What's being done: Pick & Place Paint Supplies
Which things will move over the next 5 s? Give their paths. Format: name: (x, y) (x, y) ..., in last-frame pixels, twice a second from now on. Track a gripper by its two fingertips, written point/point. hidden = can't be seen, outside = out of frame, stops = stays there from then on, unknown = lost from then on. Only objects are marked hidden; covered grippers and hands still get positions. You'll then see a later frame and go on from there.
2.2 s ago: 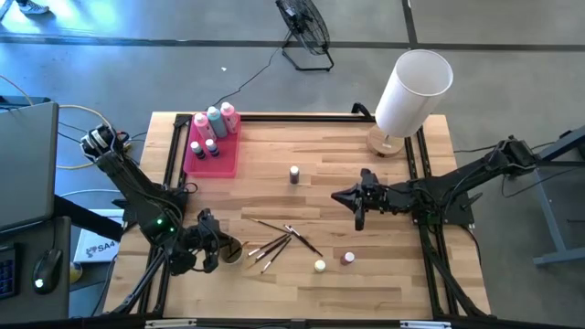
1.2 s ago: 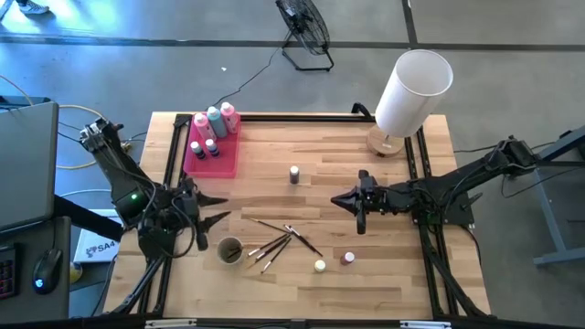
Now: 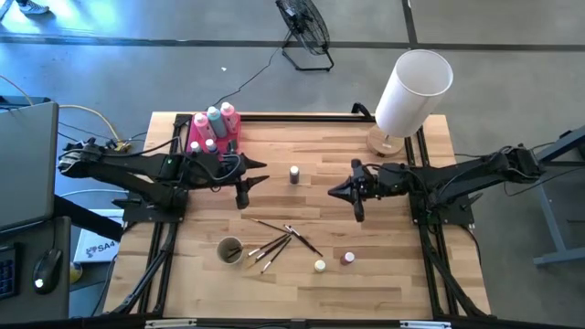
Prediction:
robot's left gripper: (267, 165)/(269, 175) (268, 168)/(270, 178) (278, 167)/(280, 177) (284, 158)/(286, 167) (281, 154)/(283, 162) (289, 162)/(289, 171) (288, 160)/(289, 170) (290, 160)/(291, 174) (293, 161)/(296, 174) stops
robot's right gripper: (328, 193)/(328, 193) (330, 202)/(330, 202) (342, 185)/(342, 185) (348, 176)/(348, 176) stops

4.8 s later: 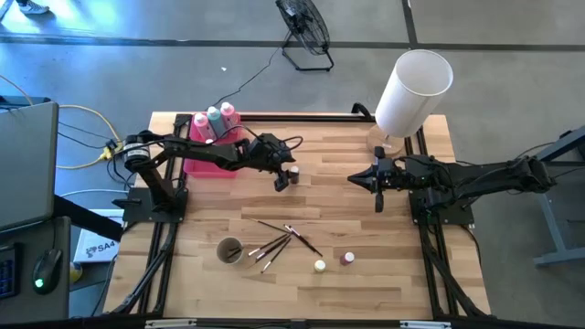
small dark paint bottle with white cap: (294, 175) (294, 175) (294, 175) (293, 175) (293, 173) (293, 171) (276, 159) (248, 142) (232, 143) (224, 143) (221, 146)
robot's left gripper: (296, 161)/(299, 174) (295, 162)/(298, 174) (296, 163)/(298, 174) (295, 166)/(297, 173) (296, 166)/(297, 172) (296, 165)/(298, 171) (280, 148)/(283, 154) (247, 131)/(251, 137) (227, 134)/(233, 137) (219, 134)/(226, 136) (217, 138)/(224, 140)

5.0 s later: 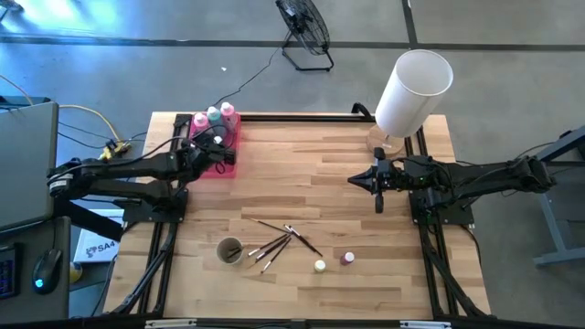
small dark paint bottle with white cap: (220, 145) (224, 150) (225, 155) stops
robot's left gripper: (217, 138)/(224, 140) (223, 144)/(229, 146) (219, 148)/(226, 150) (218, 151)/(225, 152) (218, 151)/(224, 152) (217, 151)/(227, 153) (222, 140)/(233, 143) (226, 140)/(235, 145) (238, 150)/(240, 152) (245, 176)/(245, 176) (251, 205)/(251, 205)

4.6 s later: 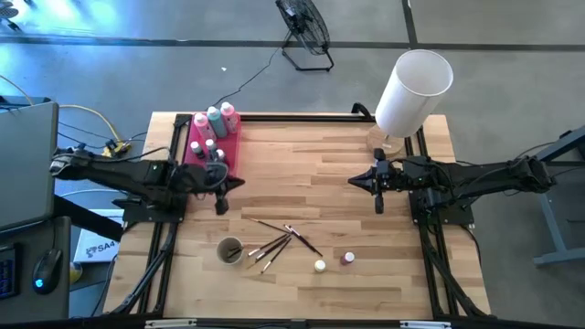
robot's left gripper: (245, 182)/(246, 182) (250, 209)/(250, 209) (251, 203)/(251, 203) (253, 191)/(253, 191) (254, 195)/(254, 195) (251, 210)/(251, 210) (254, 206)/(253, 209) (254, 205)/(251, 215) (252, 207)/(249, 215) (251, 214)/(248, 223) (251, 212)/(248, 220)

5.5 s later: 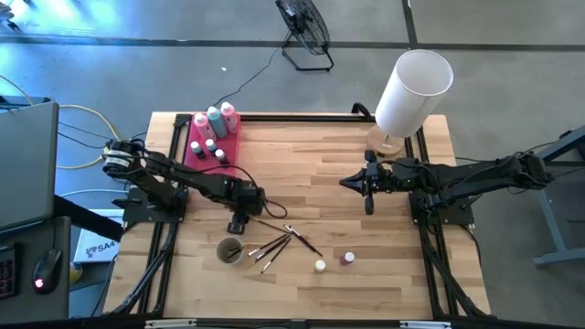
thin black paintbrush: (270, 226) (270, 224) (270, 224) (271, 223) (271, 222) (272, 215) (277, 202) (285, 192) (284, 196) (284, 199) (282, 200)
robot's left gripper: (249, 207)/(248, 215) (250, 206)/(248, 215) (250, 209)/(249, 215) (250, 215)/(250, 215) (250, 214)/(250, 214) (249, 203)/(249, 203) (251, 189)/(251, 189) (259, 176)/(259, 176) stops
robot's right gripper: (339, 182)/(339, 182) (339, 182)/(339, 182) (339, 182)/(339, 182) (339, 182)/(339, 182) (339, 182)/(339, 182) (339, 184)/(339, 184) (339, 181)/(339, 181) (338, 181)/(338, 180) (321, 185)/(321, 179) (298, 195)/(297, 189) (292, 197)/(292, 193)

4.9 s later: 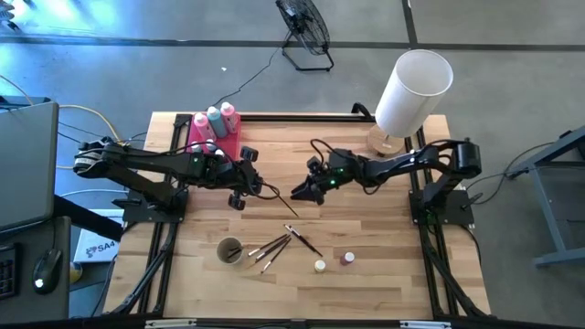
thin black paintbrush: (282, 200) (282, 200) (282, 201) (282, 203) (283, 203) (284, 203) (284, 202) (284, 202) (285, 201) (286, 194) (289, 185)
robot's left gripper: (262, 178)/(262, 178) (262, 178)/(262, 178) (262, 179)/(262, 179) (265, 181)/(265, 181) (265, 181)/(265, 181) (265, 181)/(265, 181) (264, 182)/(264, 182) (265, 176)/(265, 179) (258, 153)/(258, 161) (242, 155)/(244, 163) (236, 161)/(238, 166)
robot's right gripper: (291, 197)/(292, 193) (290, 203)/(291, 198) (290, 204)/(291, 199) (289, 206)/(291, 201) (285, 211)/(287, 207) (282, 210)/(283, 207) (284, 207)/(284, 207) (284, 208)/(284, 208) (284, 207)/(284, 206) (286, 198)/(286, 198) (290, 190)/(290, 190)

